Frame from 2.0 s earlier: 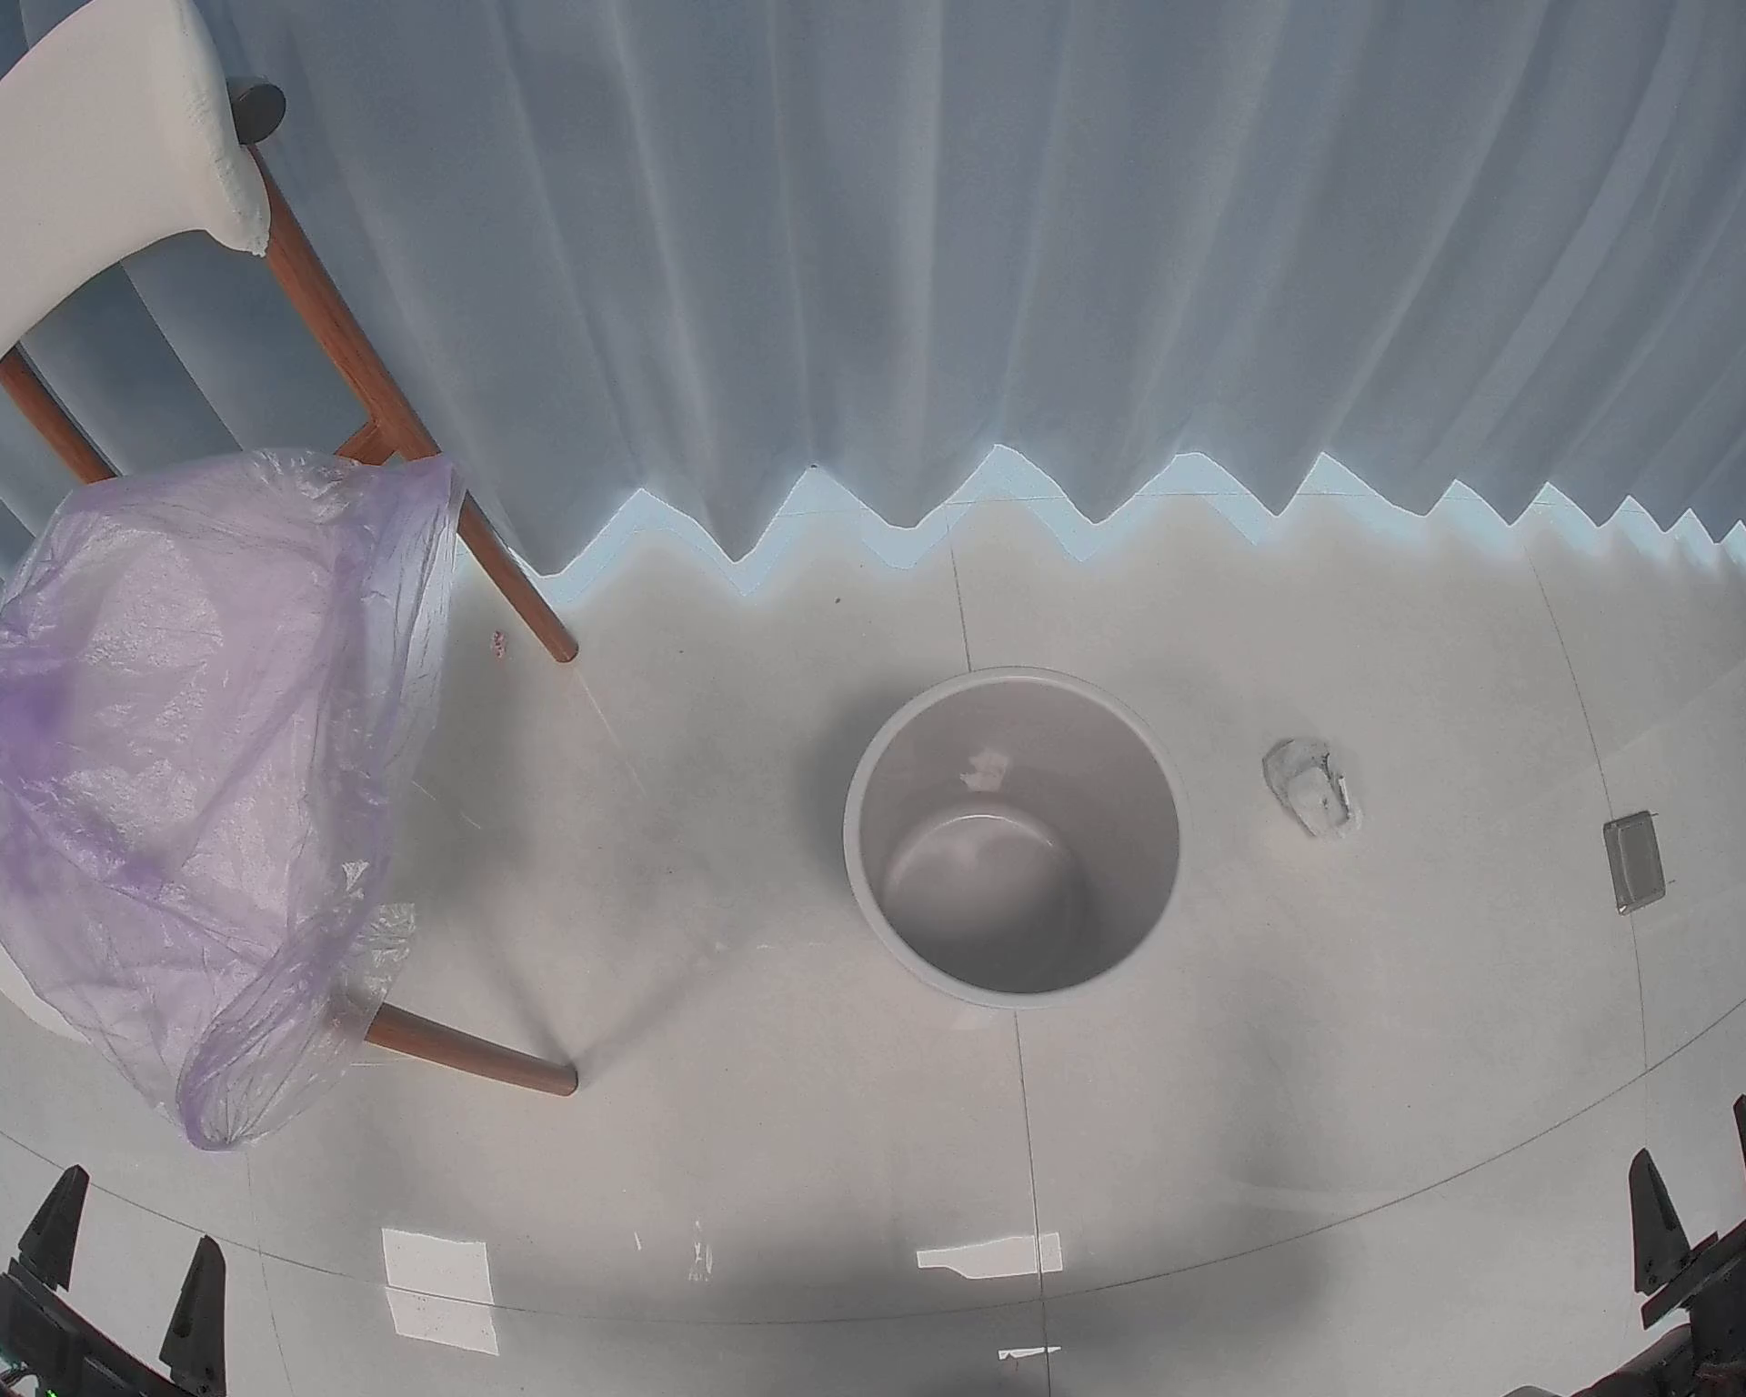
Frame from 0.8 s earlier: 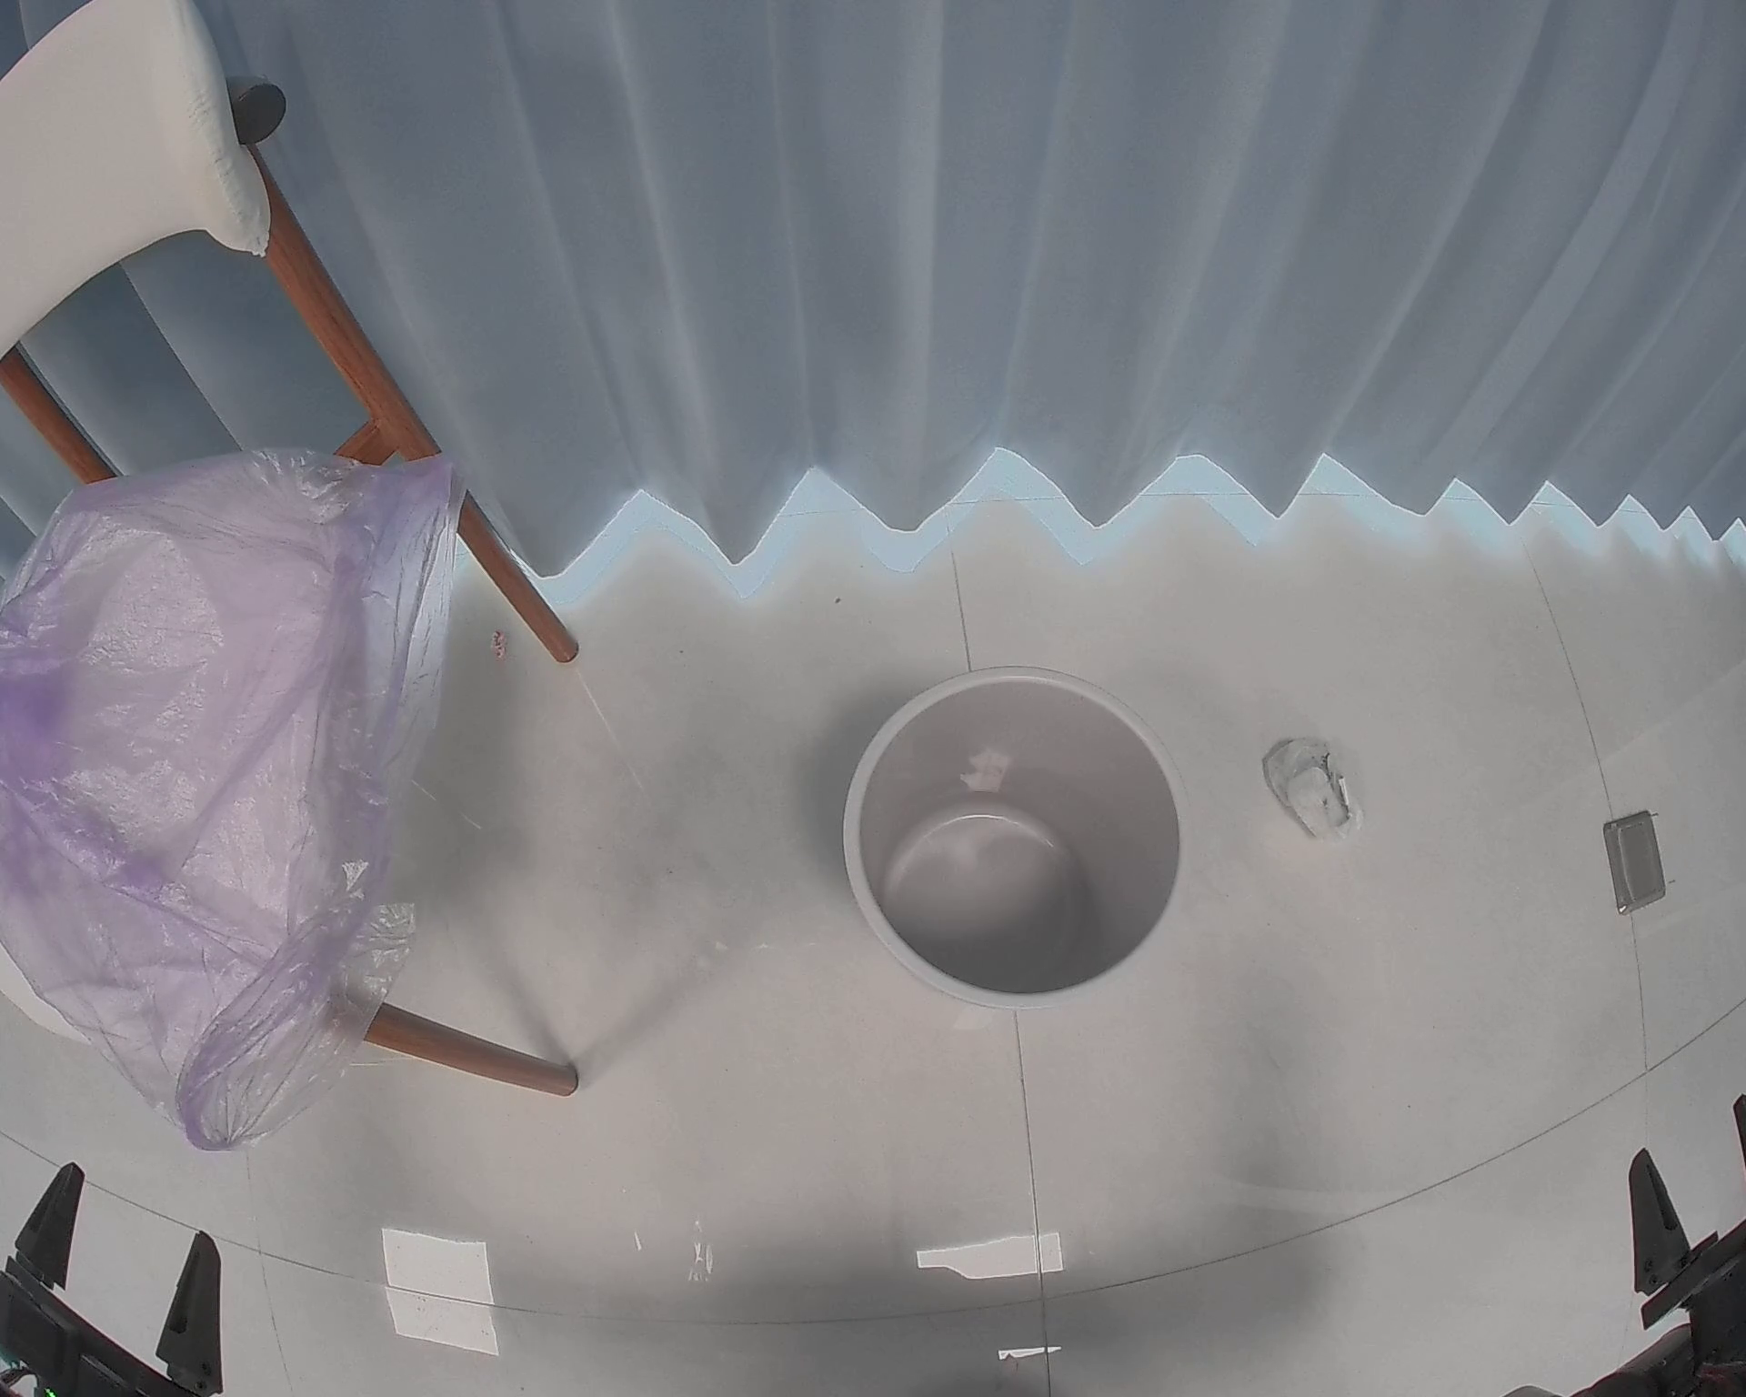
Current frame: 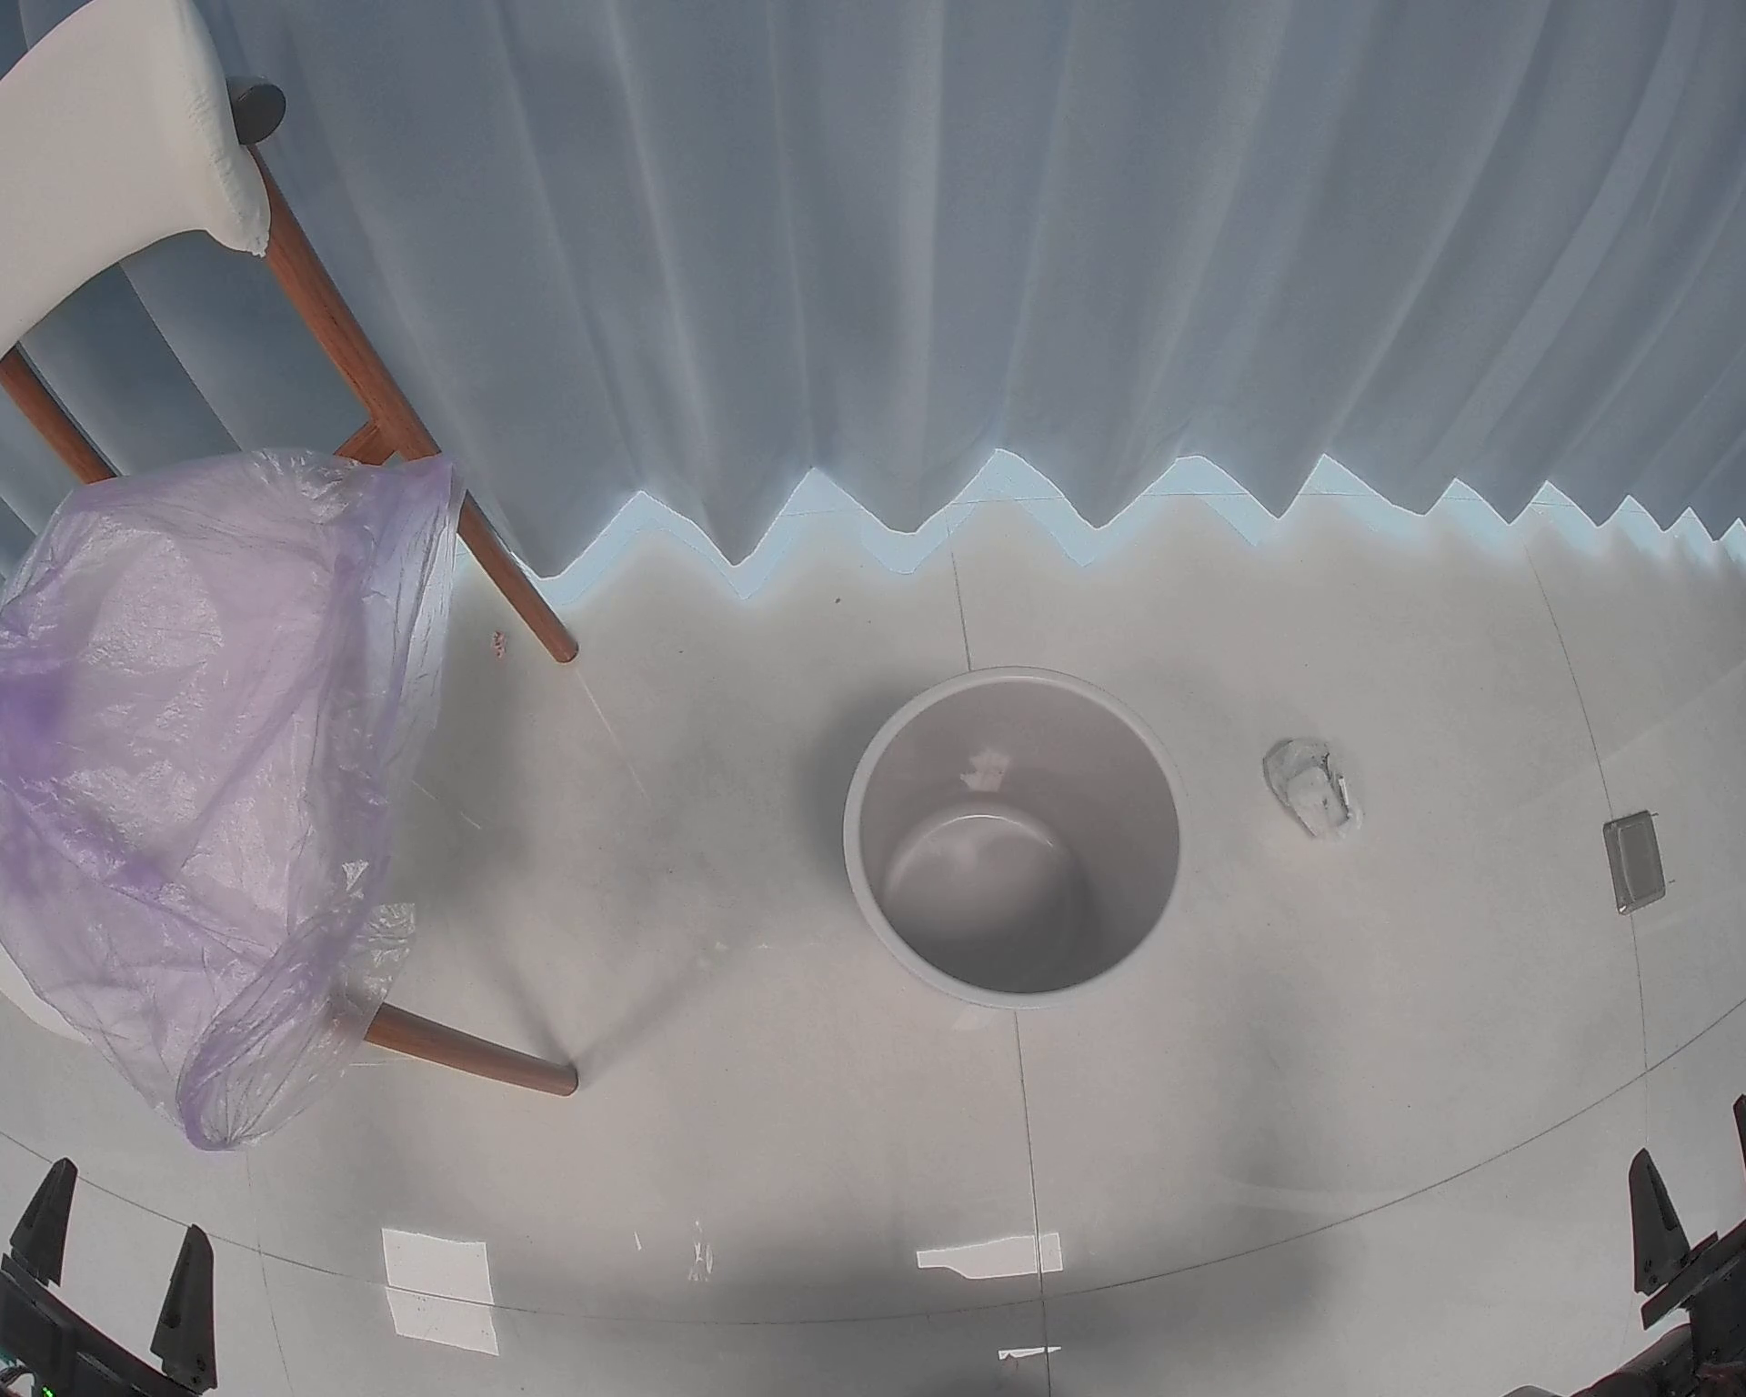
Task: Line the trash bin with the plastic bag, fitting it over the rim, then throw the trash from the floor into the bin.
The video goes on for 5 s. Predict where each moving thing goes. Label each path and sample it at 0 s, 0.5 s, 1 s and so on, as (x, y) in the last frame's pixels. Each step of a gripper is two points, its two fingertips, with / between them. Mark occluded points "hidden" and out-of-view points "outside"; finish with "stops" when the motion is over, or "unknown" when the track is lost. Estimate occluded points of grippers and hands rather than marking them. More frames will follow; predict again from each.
robot's left gripper: (74, 1166)/(199, 1233) (72, 1164)/(197, 1231) outside/(100, 1154) (14, 1114)/(132, 1199) outside/(69, 1166) outside/(117, 1171) (7, 828)/(154, 1080) (265, 944)/(379, 1241) (267, 909)/(391, 1142) (145, 792)/(261, 993) (235, 710)/(357, 908)

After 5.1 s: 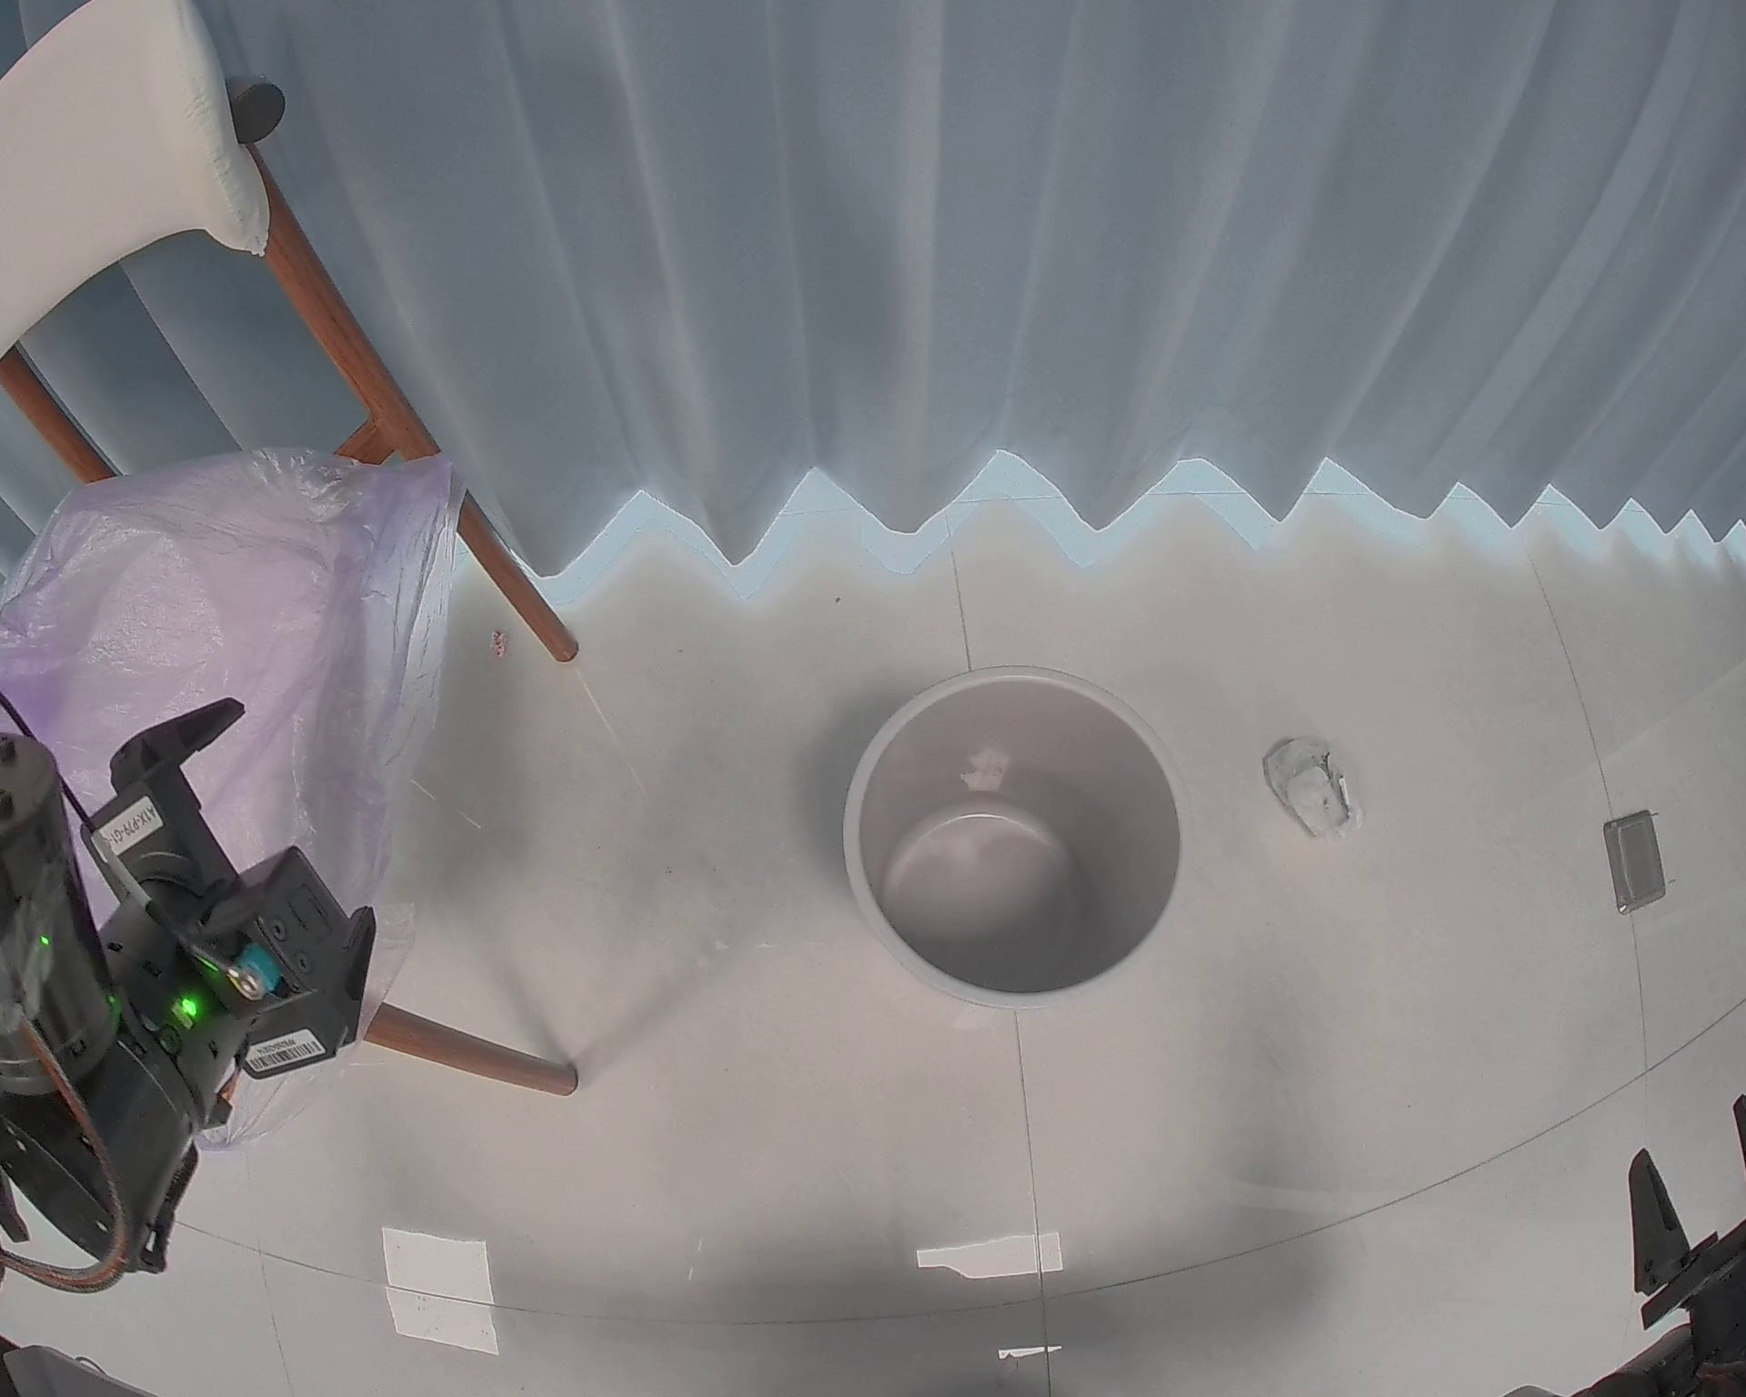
purple plastic bag: (213, 764) (213, 764) (213, 764) (213, 764) (213, 764) (213, 764) (213, 764) (211, 761) (202, 752) (216, 743) (249, 736)
robot's left gripper: (243, 722)/(363, 917) (240, 792)/(375, 957) (258, 845)/(405, 978) (267, 899)/(406, 1014) (269, 849)/(409, 962) (250, 791)/(384, 905) (262, 749)/(391, 866) (272, 761)/(359, 838) (286, 788)/(293, 794) (338, 788)/(345, 794) (396, 757)/(404, 762)

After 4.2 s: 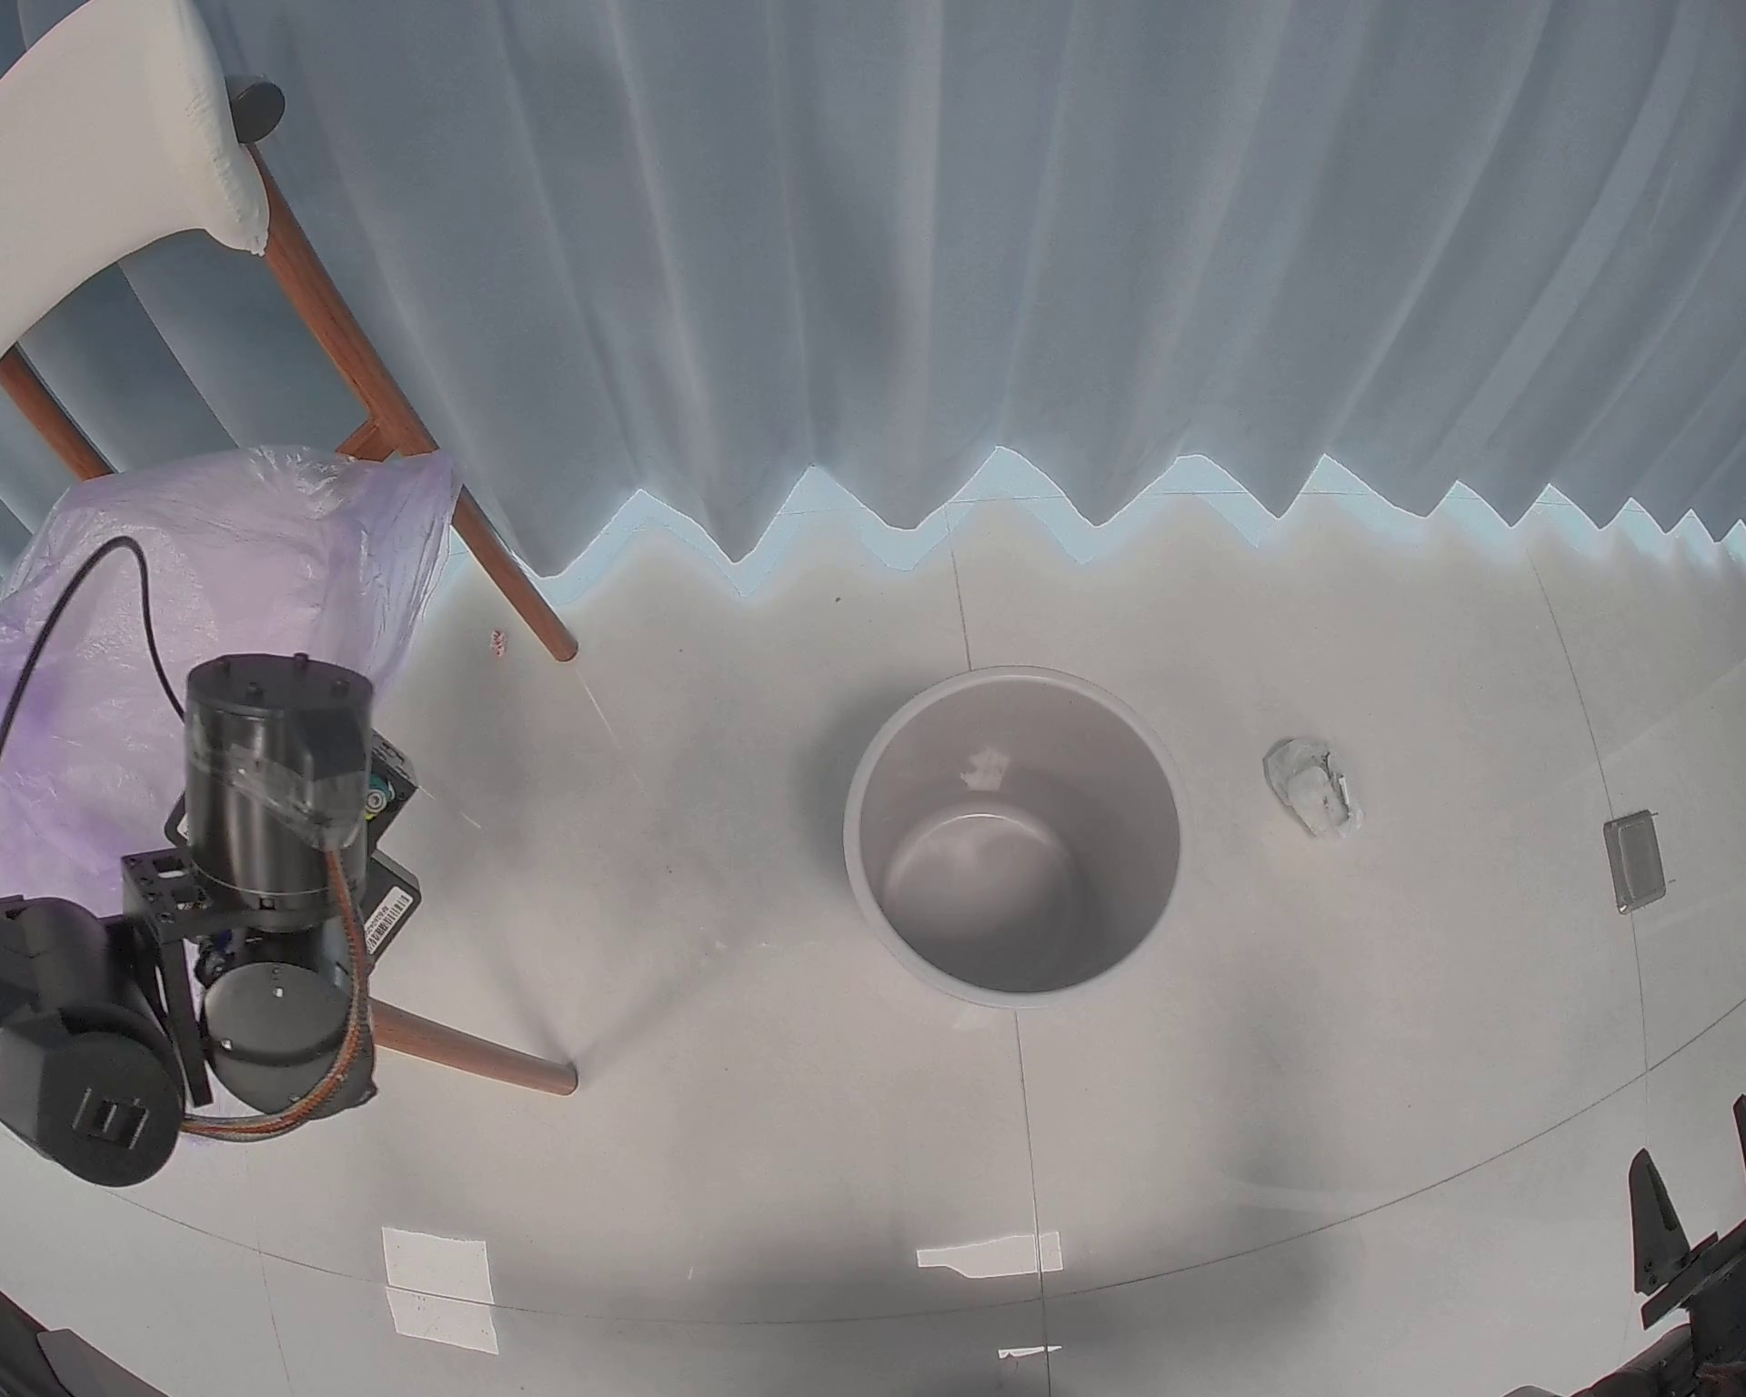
purple plastic bag: (196, 748) (229, 740) (262, 733) (295, 726) (330, 702) (355, 645) (358, 611) (358, 659) (348, 679) (370, 723) (500, 797)
robot's left gripper: (299, 788)/(306, 794) (356, 778)/(364, 783) (406, 747)/(415, 751) (437, 702)/(446, 704) (480, 643)/(488, 643) (442, 371)/(448, 366) (426, 343)/(428, 338) (413, 427)/(413, 423) (394, 435)/(394, 430) (375, 531)/(375, 528) (397, 550)/(396, 548)

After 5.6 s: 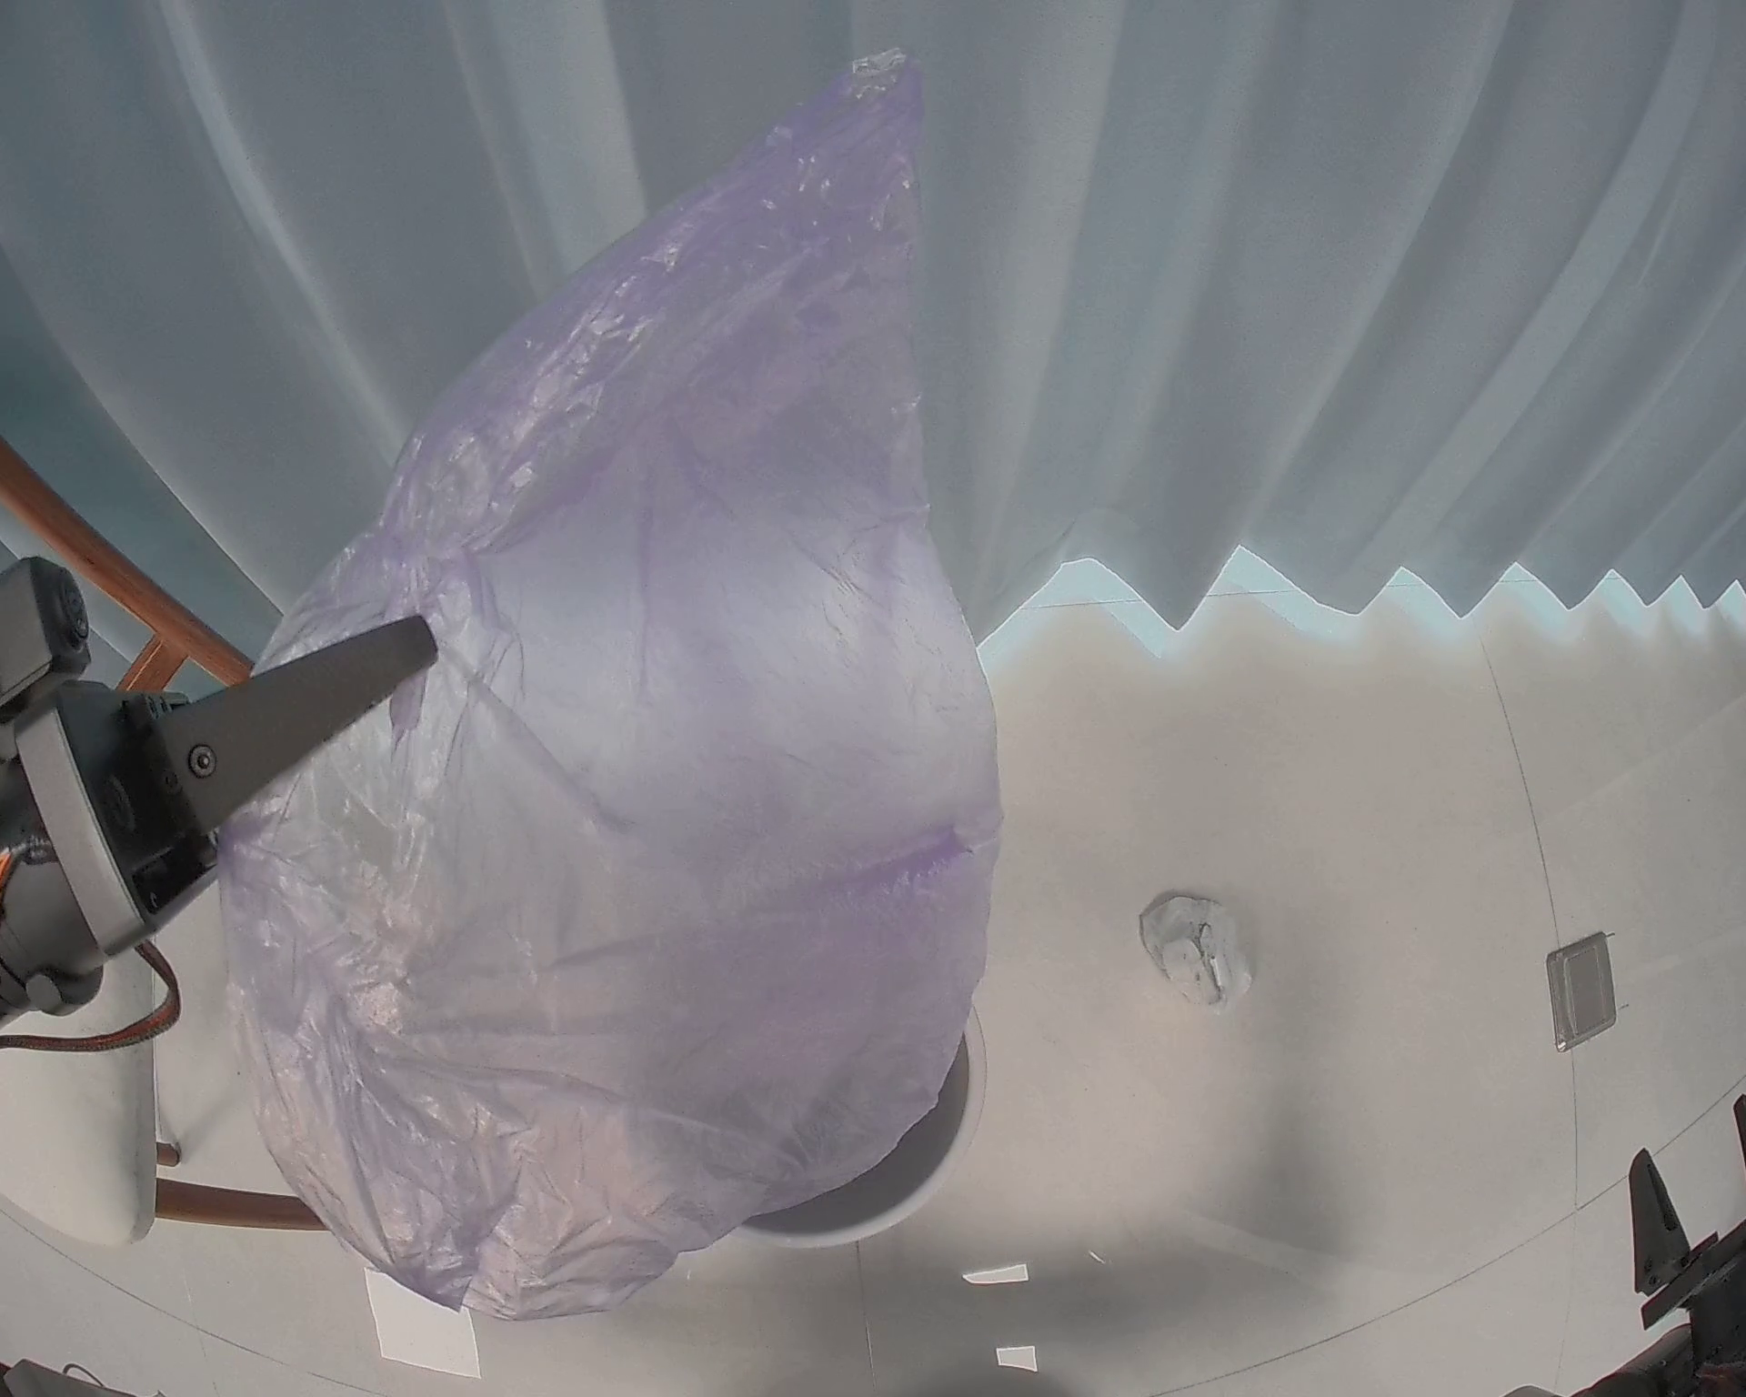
purple plastic bag: (630, 753) (596, 859) (580, 945) (592, 1001) (621, 1016) (650, 1031) (677, 1042) (690, 1040) (710, 1046) (727, 1051) (726, 1046)
robot's left gripper: (421, 645)/(420, 644) (423, 695)/(423, 694) (487, 848)/(488, 850) (530, 924)/(533, 928) (564, 966)/(568, 970) (595, 983)/(598, 987) (622, 999)/(626, 1002) (646, 991)/(650, 994) (660, 975)/(664, 978) (665, 987)/(670, 988) (655, 962)/(660, 963)

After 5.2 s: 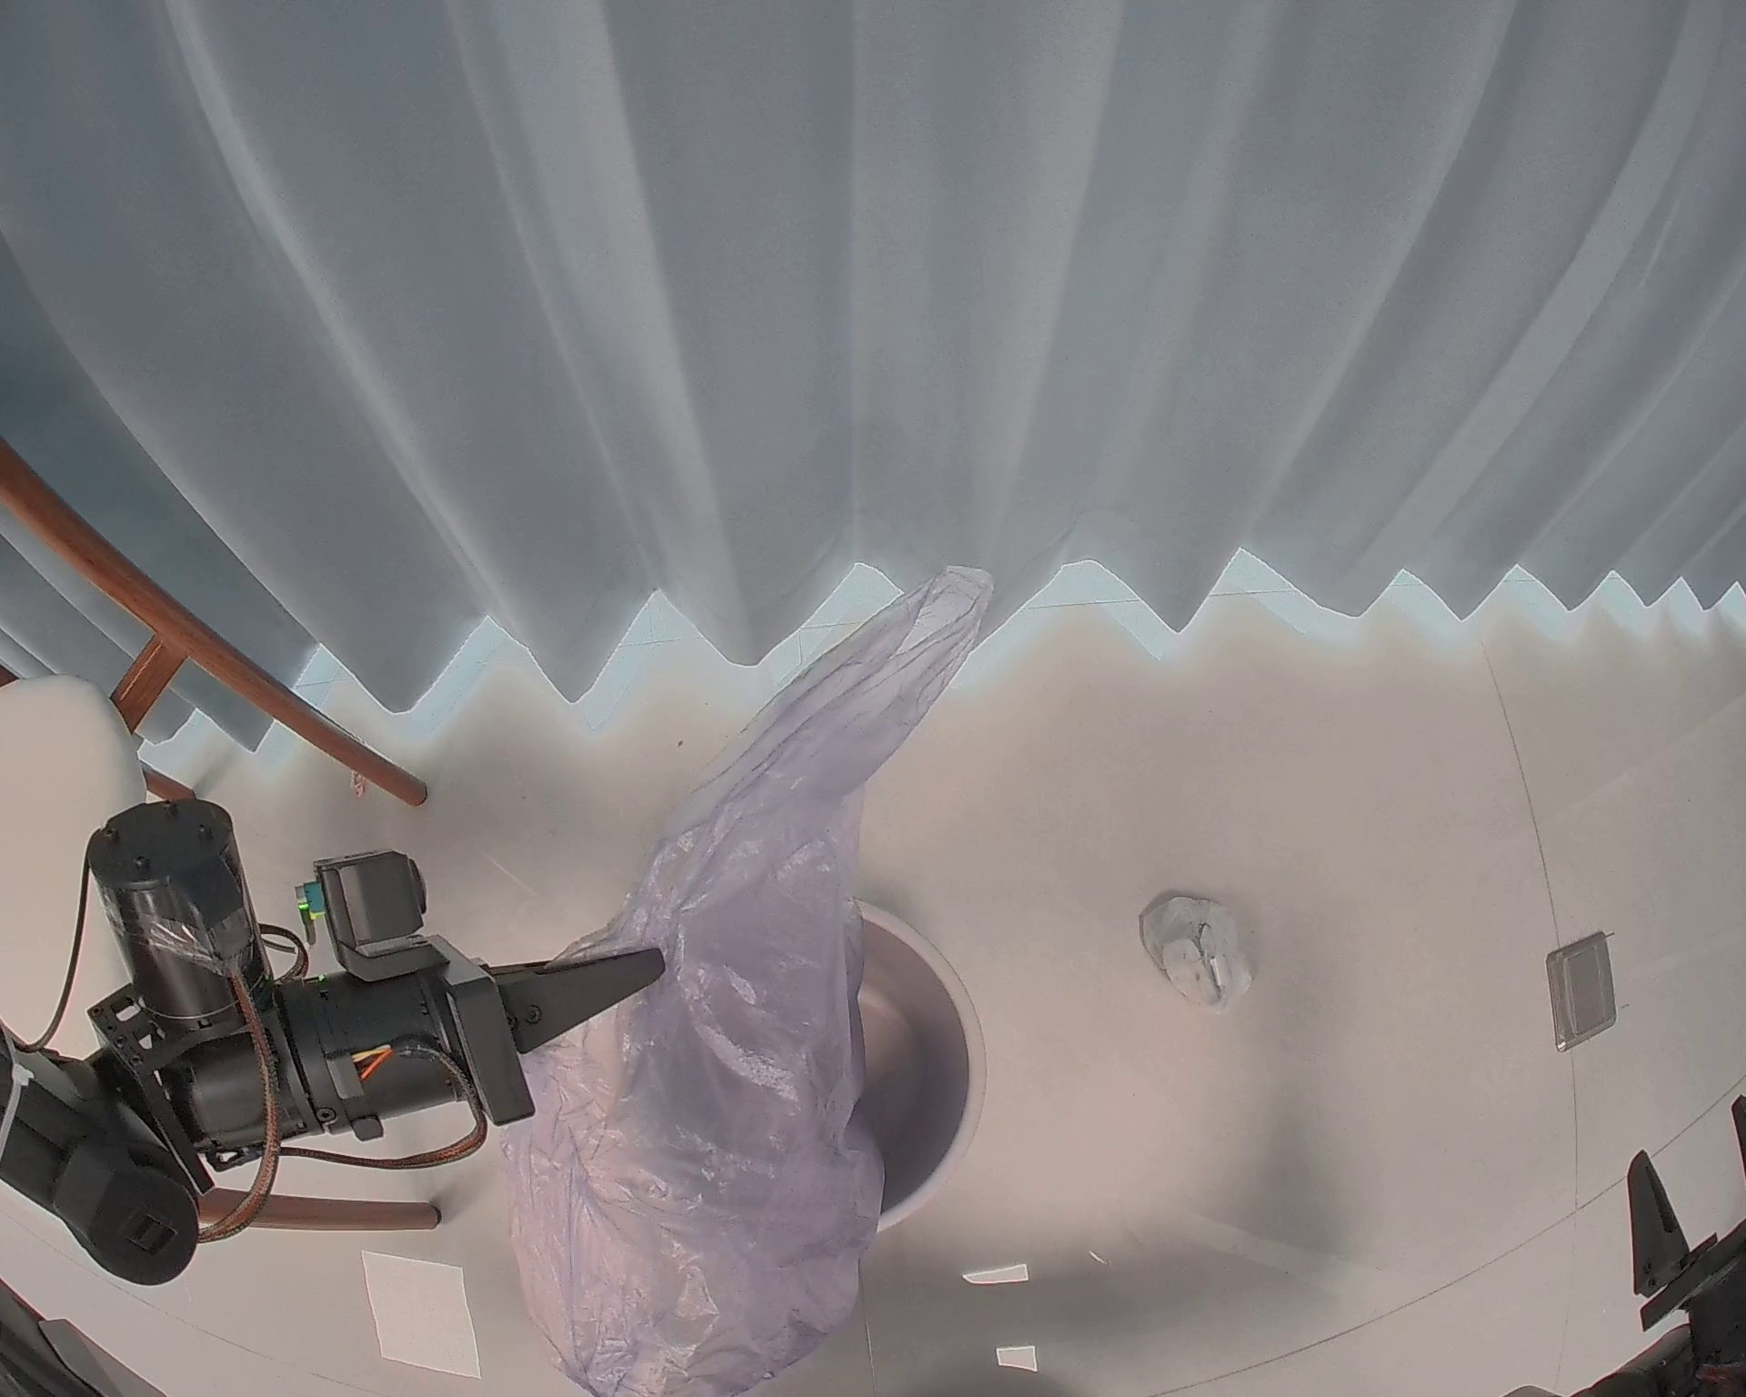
robot's left gripper: (653, 964)/(657, 966) (650, 938)/(654, 940) (649, 938)/(654, 939) (646, 931)/(650, 933) (646, 933)/(651, 935) (642, 928)/(647, 930) (646, 920)/(651, 922) (659, 909)/(664, 912) stops
robot's right gripper: (1642, 1160)/(1736, 1111) (1641, 1160)/(1737, 1109) (1702, 1083)/outside (1661, 1065)/(1704, 1026) (1552, 1135)/(1587, 1084) (1453, 1321)/(1452, 1241) (1350, 1390)/(1355, 1294) outside/(1171, 1285) outside/(984, 1337) outside/(847, 1360) outside

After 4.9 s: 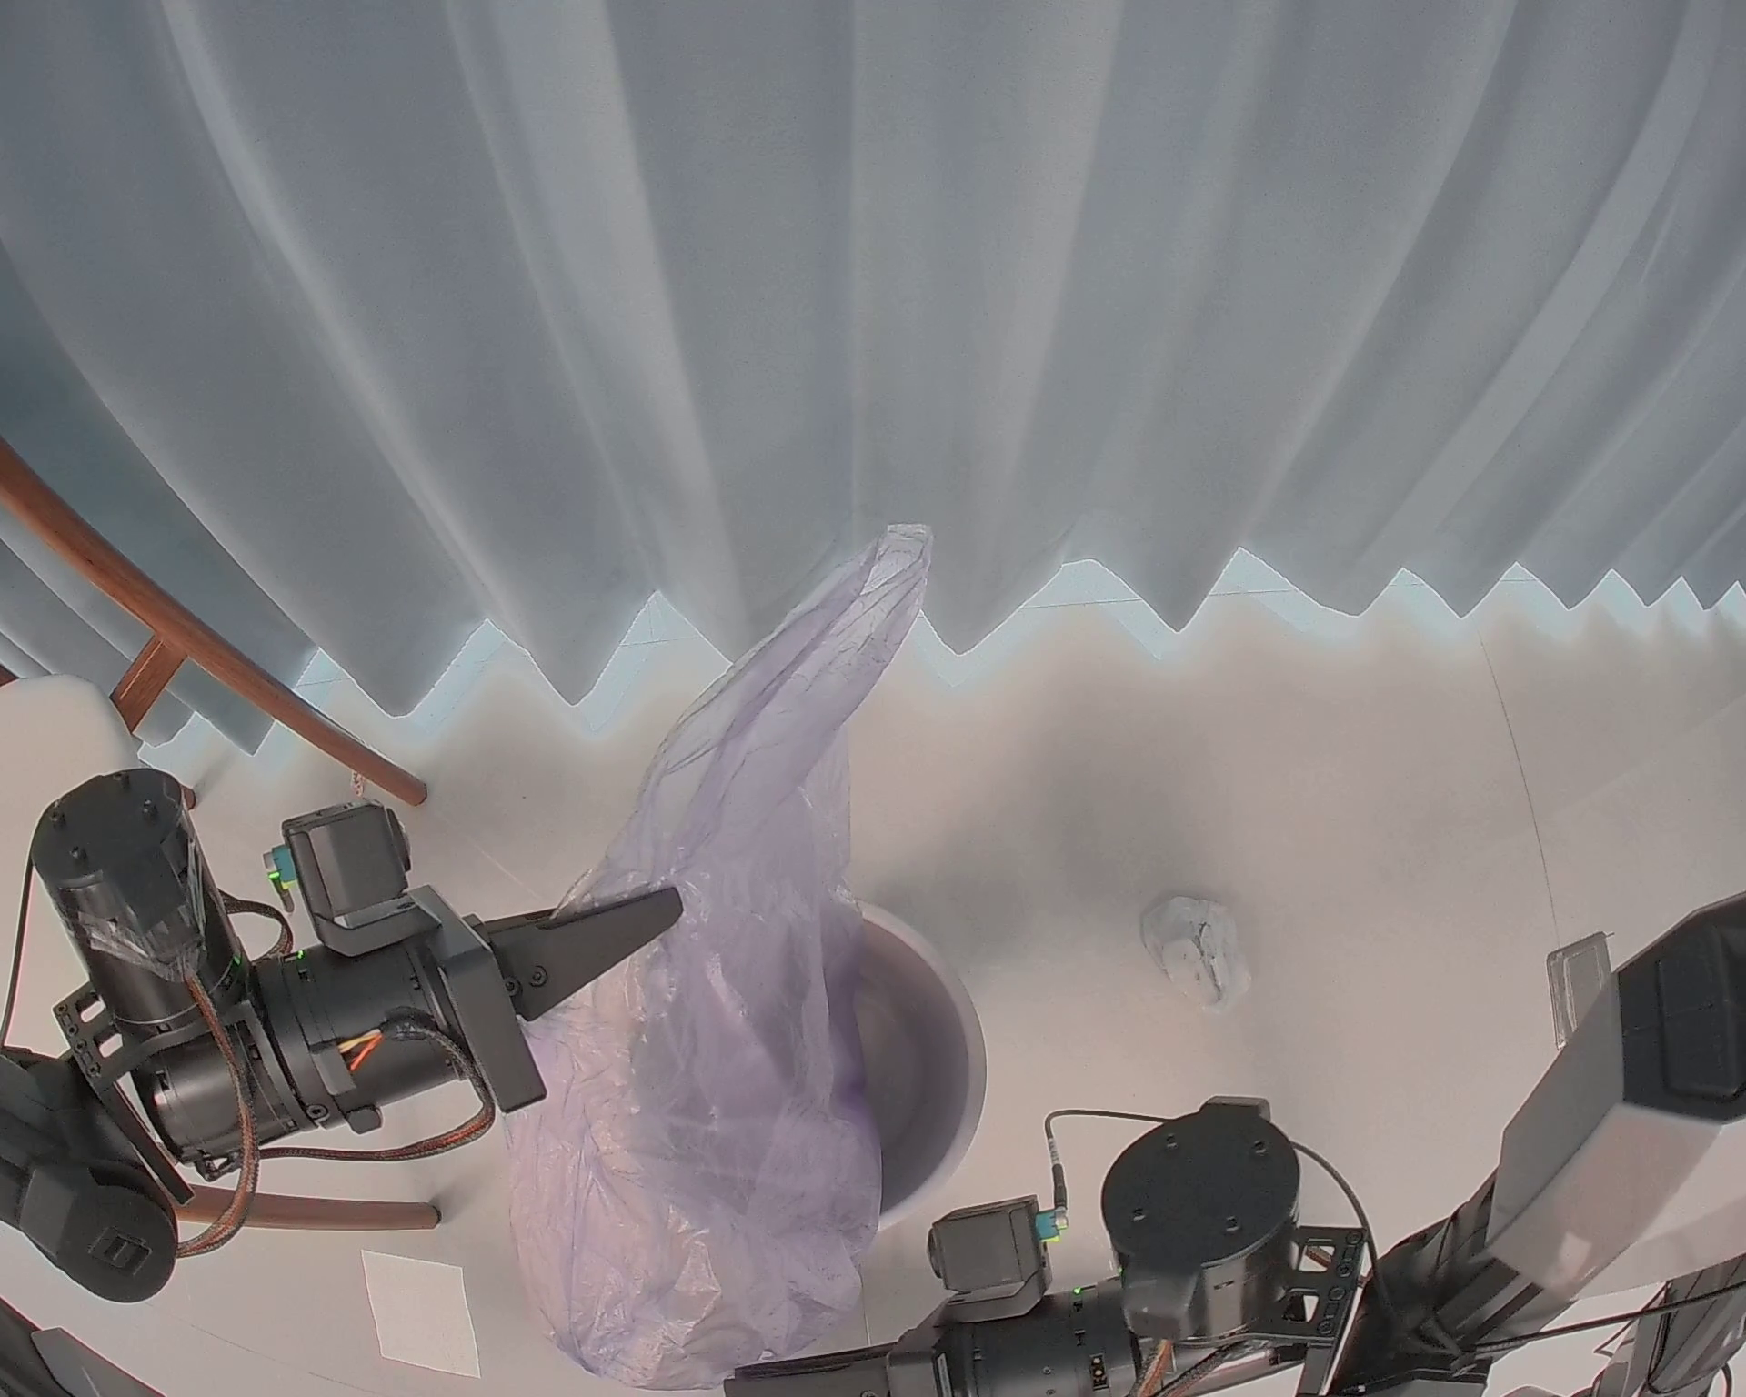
purple plastic bag: (709, 1012) (707, 1007) (698, 972) (693, 905) (687, 835) (696, 857) (717, 906) (748, 938) (783, 969) (878, 1012) (949, 1015)
robot's left gripper: (669, 905)/(674, 908) (667, 904)/(673, 907) (656, 902)/(662, 905) (653, 900)/(658, 904) (650, 903)/(655, 907) (648, 904)/(653, 907) (653, 923)/(658, 926) (694, 1043)/(700, 1047) (760, 1162)/(766, 1166) (802, 1323)/(808, 1330) (791, 1308)/(796, 1316)
robot's right gripper: (740, 1391)/(752, 1384) outside (708, 1263)/(715, 1261) (708, 1068)/(715, 1067) (707, 961)/(714, 961) (735, 1048)/(742, 1048) (777, 1178)/(785, 1177) (943, 1144)/(950, 1139) (1053, 932)/(1059, 931) (1025, 864)/(1030, 866) (1003, 746)/(1009, 748)

